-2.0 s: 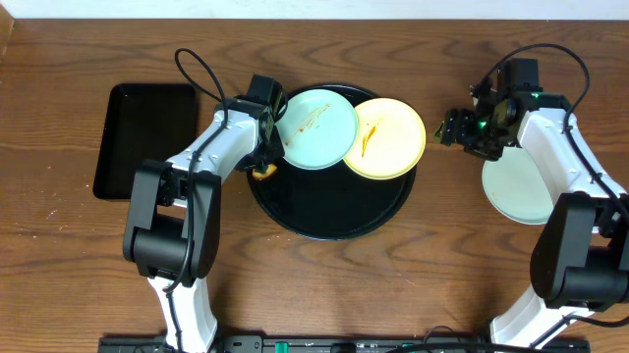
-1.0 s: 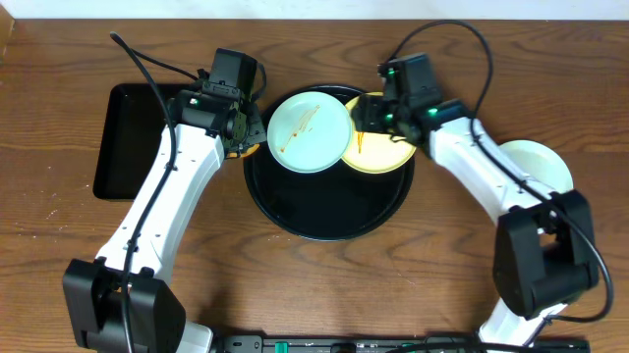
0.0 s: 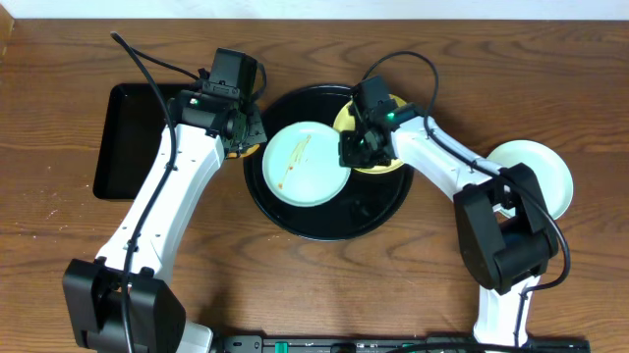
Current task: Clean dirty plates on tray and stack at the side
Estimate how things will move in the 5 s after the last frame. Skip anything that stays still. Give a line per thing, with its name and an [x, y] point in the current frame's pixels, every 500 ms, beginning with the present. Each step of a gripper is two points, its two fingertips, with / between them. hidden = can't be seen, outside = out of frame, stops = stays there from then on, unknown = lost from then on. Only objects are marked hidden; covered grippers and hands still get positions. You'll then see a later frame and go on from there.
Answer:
light green plate with sauce: [307, 164] [306, 176] [305, 187] [305, 187] [307, 180] [308, 178] [308, 176] [305, 181] [310, 190] [312, 196] [311, 196]
orange sponge: [245, 146] [255, 151] [265, 156] [288, 188] [286, 184] [305, 176] [311, 172] [280, 187] [286, 205] [296, 220] [311, 203]
robot's left gripper: [236, 134]/[238, 133] [237, 134]/[239, 133] [263, 146]/[265, 146] [285, 180]/[287, 180] [286, 174]/[288, 174] [313, 170]/[315, 170] [309, 162]/[310, 162] [270, 186]/[271, 185] [286, 200]/[288, 200] [296, 222]/[297, 222] [310, 200]/[312, 200]
robot's right gripper: [347, 163]/[347, 163] [347, 183]/[347, 183] stops

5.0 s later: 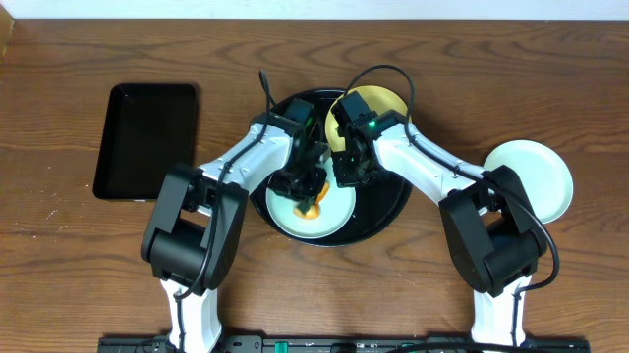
light green plate with sauce: [311, 196] [302, 180] [303, 182] [304, 183] [303, 180] [302, 178] [304, 181] [304, 182] [323, 154] [340, 146] [337, 143]
yellow plate: [369, 126] [385, 140] [383, 137] [382, 135] [386, 140] [388, 142] [385, 137] [382, 134] stops
orange sponge: [311, 203] [293, 178] [271, 172] [287, 194] [286, 178] [276, 153] [263, 144] [258, 145] [243, 155] [227, 160] [226, 162]
robot's left gripper: [310, 200]/[312, 200] [288, 165]/[290, 165] [260, 163]/[262, 163] [285, 188]/[286, 188] [278, 184]/[279, 183] [275, 159]/[276, 159] [263, 155]/[264, 154] [261, 158]/[263, 157] [244, 154]/[246, 154] [213, 152]/[215, 151] [213, 153]/[215, 152]
robot's right gripper: [350, 181]/[350, 181] [344, 181]/[344, 181] [347, 180]/[347, 180] [347, 180]/[347, 180] [345, 180]/[345, 180] [346, 180]/[346, 180] [338, 183]/[349, 182] [345, 182]/[345, 182] [366, 146]/[366, 146] [389, 131]/[389, 131] [376, 130]/[376, 130]

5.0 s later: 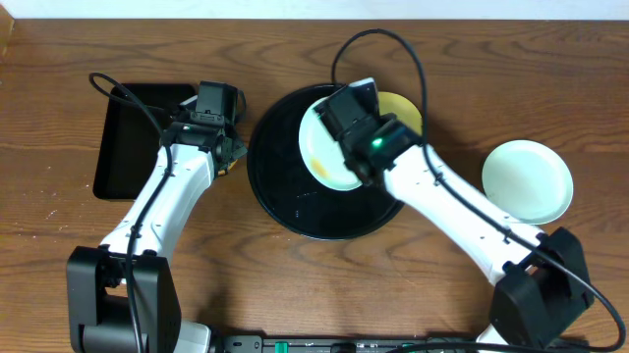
light green plate with sauce: [337, 143] [336, 136] [333, 145] [368, 131] [453, 121] [514, 145] [531, 172] [525, 178] stops
orange sponge: [226, 162] [226, 162] [226, 162] [226, 162] [226, 163] [227, 164] [228, 165] [230, 165] [234, 167] [243, 168] [250, 169]
robot's left gripper: [213, 153]/[215, 152] [213, 153]/[215, 152] [213, 153]/[215, 152] [213, 154]/[215, 153] [213, 154]/[215, 153] [216, 155]/[218, 154] [217, 155]/[219, 155] [217, 155]/[219, 154] [226, 155]/[228, 155] [241, 157]/[243, 157] [242, 157]/[244, 157]
robot's right gripper: [376, 130]/[376, 130] [377, 124]/[377, 124] [372, 127]/[372, 127] [403, 121]/[403, 121] [504, 128]/[504, 128] [575, 178]/[575, 178] [569, 198]/[571, 201] [559, 190]/[571, 202] [464, 109]/[484, 114] [418, 115]/[436, 118] [416, 115]/[424, 116]

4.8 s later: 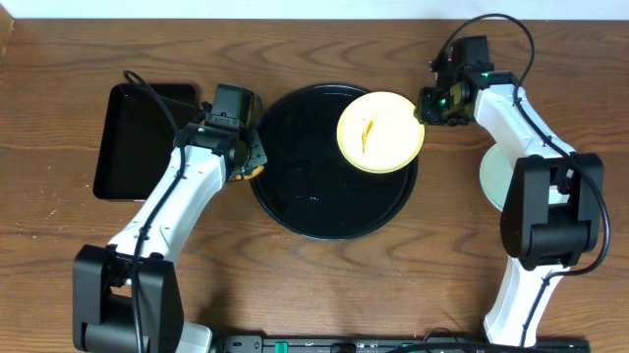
yellow plate: [380, 132] [380, 132] [380, 132] [376, 130] [366, 133] [351, 146] [336, 159] [327, 166] stops
orange sponge: [250, 169] [250, 169] [250, 169] [250, 169] [256, 168] [273, 167] [290, 166] [304, 160] [316, 149] [325, 142] [324, 149]
robot's left gripper: [242, 157]/[244, 157] [242, 157]/[244, 157] [242, 157]/[244, 157] [242, 157]/[244, 157] [242, 157]/[244, 157] [243, 157]/[244, 157] [268, 147]/[270, 146] [296, 166]/[298, 167] [315, 164]/[316, 164] [316, 139]/[318, 140] [303, 177]/[305, 177]
robot's right gripper: [417, 113]/[427, 115] [415, 116]/[424, 117] [414, 119]/[424, 121] [417, 121]/[417, 121] [403, 120]/[403, 120] [369, 143]/[369, 143] [365, 157]/[365, 157] stops

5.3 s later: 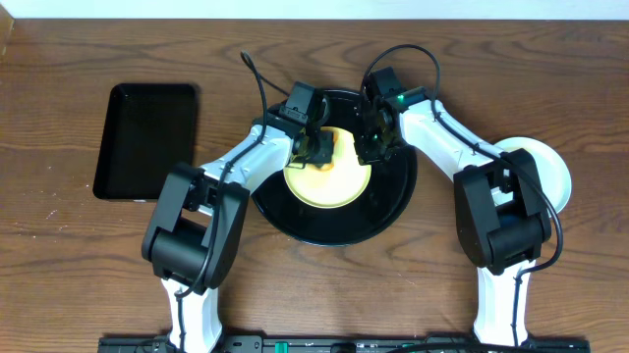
yellow plate: [327, 168] [327, 167] [326, 167] [327, 167] [328, 169] [325, 165] [325, 165] [328, 162] [340, 150] [351, 137] [361, 130]
orange sponge: [323, 154] [321, 142] [314, 138] [318, 152] [320, 181] [298, 161] [292, 156] [255, 140] [243, 141] [231, 141] [226, 141]
robot's left gripper: [324, 149]/[325, 149] [326, 149]/[327, 149] [305, 133]/[307, 134] [314, 150]/[316, 151] [318, 184]/[319, 185] [293, 146]/[295, 146] [295, 152]/[297, 152] [250, 132]/[252, 131] [251, 134]/[252, 134] [228, 131]/[229, 130] [218, 131]/[220, 130]
robot's right gripper: [367, 159]/[367, 159] [367, 159]/[367, 159] [367, 158]/[367, 158] [367, 159]/[367, 159] [367, 159]/[367, 159] [365, 158]/[365, 158] [366, 158]/[366, 158] [362, 159]/[367, 158] [362, 160]/[362, 160] [394, 125]/[394, 125] [401, 114]/[401, 114]

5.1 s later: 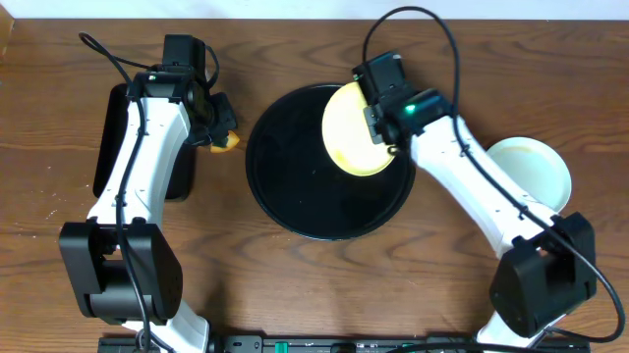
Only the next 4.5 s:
yellow plate: [363, 128] [366, 119] [368, 116] [365, 112] [362, 110] [349, 129] [376, 135] [434, 147] [494, 167] [530, 179]
robot's right gripper: [400, 113]/[400, 113] [403, 106]/[403, 106] [396, 102]/[396, 102] [391, 101]/[391, 101] [391, 101]/[391, 101] [377, 115]/[377, 115] [414, 124]/[414, 124] [509, 131]/[509, 131] [572, 188]/[572, 188] [568, 194]/[581, 209]

